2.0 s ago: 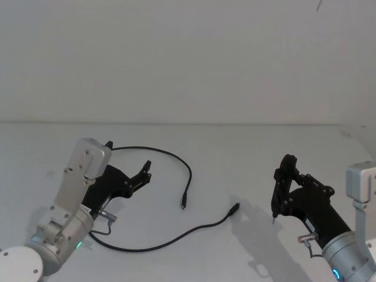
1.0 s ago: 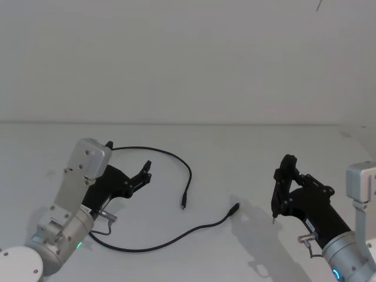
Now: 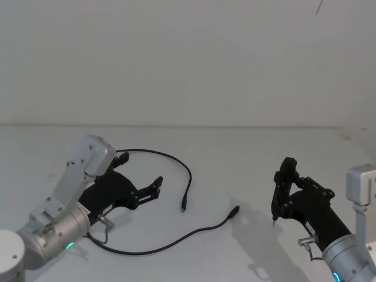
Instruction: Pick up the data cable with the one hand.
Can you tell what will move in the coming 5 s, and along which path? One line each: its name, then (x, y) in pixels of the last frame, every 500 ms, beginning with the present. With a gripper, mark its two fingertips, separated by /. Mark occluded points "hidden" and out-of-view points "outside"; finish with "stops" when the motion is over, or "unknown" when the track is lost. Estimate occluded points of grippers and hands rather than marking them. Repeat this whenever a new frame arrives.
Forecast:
black data cable: (147, 202) (147, 202) (147, 202) (147, 202) (147, 202) (147, 202) (149, 203) (147, 199) (144, 195) (142, 192) (141, 190)
black test pen with metal tip: (283, 189) (283, 189) (283, 189) (283, 189) (283, 189) (283, 189) (283, 189) (286, 166) (288, 143) (290, 124) (284, 120)
robot's left gripper: (131, 154)/(162, 179) (146, 180)/(172, 209) (167, 208)/(188, 238) (178, 216)/(200, 244) (189, 222)/(212, 248) (199, 229)/(212, 245) (203, 235)/(206, 239) (203, 235)/(205, 237) (198, 226)/(199, 228) (187, 212)/(188, 215) (184, 209)/(184, 211)
robot's right gripper: (279, 175)/(290, 172) (279, 175)/(290, 172) (279, 175)/(290, 172) (279, 175)/(290, 172) (279, 175)/(290, 172) (279, 175)/(290, 172) (279, 175)/(290, 172) (280, 169)/(291, 166) (287, 136)/(298, 134) (292, 103)/(302, 104) (286, 102)/(296, 103)

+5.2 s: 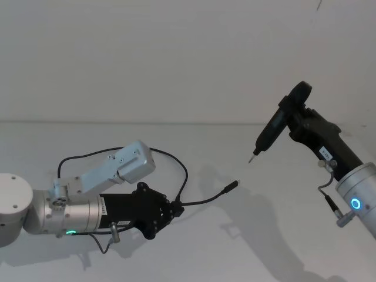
black test pen with metal tip: (282, 119) (278, 127) (273, 134) (271, 138) (270, 141) (268, 141) (266, 140) (265, 140) (264, 141) (263, 142) (264, 138)
robot's right gripper: (283, 104)/(292, 105) (276, 114)/(285, 115) (273, 120)/(282, 121) (272, 121)/(281, 122) (271, 124)/(280, 125) (270, 123)/(279, 124) (268, 123)/(276, 124) (266, 125)/(274, 126) (265, 125)/(274, 127) (266, 124)/(274, 126) (273, 108)/(282, 109)

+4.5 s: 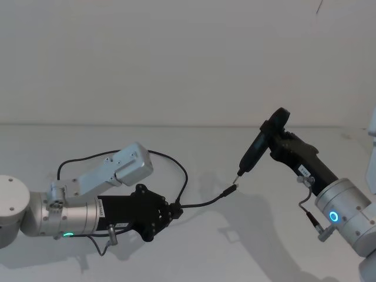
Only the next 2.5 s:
black test pen with metal tip: (263, 142) (264, 138) (265, 134) (264, 133) (263, 136) (262, 140)
robot's right gripper: (266, 124)/(274, 126) (273, 108)/(282, 109) (270, 112)/(279, 112) (263, 121)/(272, 120) (263, 122)/(272, 122) (263, 124)/(272, 123)

